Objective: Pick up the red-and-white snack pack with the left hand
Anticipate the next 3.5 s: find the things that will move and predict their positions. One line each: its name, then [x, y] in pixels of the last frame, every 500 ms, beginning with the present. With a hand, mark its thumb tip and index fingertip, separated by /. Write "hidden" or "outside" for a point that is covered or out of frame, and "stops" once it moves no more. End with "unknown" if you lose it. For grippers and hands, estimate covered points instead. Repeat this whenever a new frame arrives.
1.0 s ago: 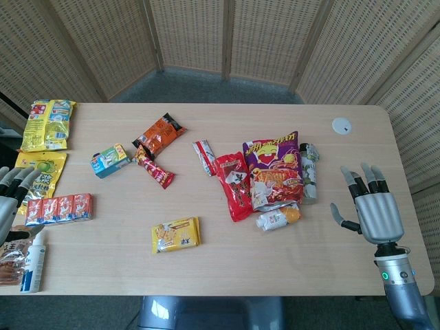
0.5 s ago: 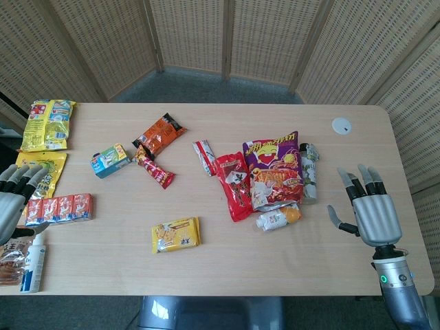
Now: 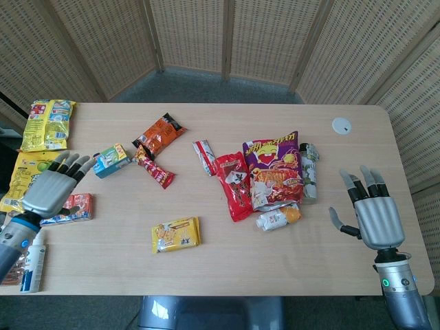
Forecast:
small red snack pack: [154, 168] [154, 168] [154, 168] [153, 169] [146, 178] [143, 161] [126, 146] [107, 144]
left robot hand: [78, 208]/[95, 160] [126, 195]/[146, 157] [148, 190]/[168, 154] [162, 186]/[171, 167] [165, 180]/[170, 171] [164, 166]/[167, 153] [150, 155]/[153, 134] [133, 148]/[135, 133]
right robot hand: [331, 208]/[341, 170] [345, 209]/[358, 172] [361, 211]/[377, 174] [369, 212]/[386, 176] [367, 211]/[384, 176] [357, 209]/[372, 174] [350, 211]/[363, 175] [346, 214]/[359, 178]

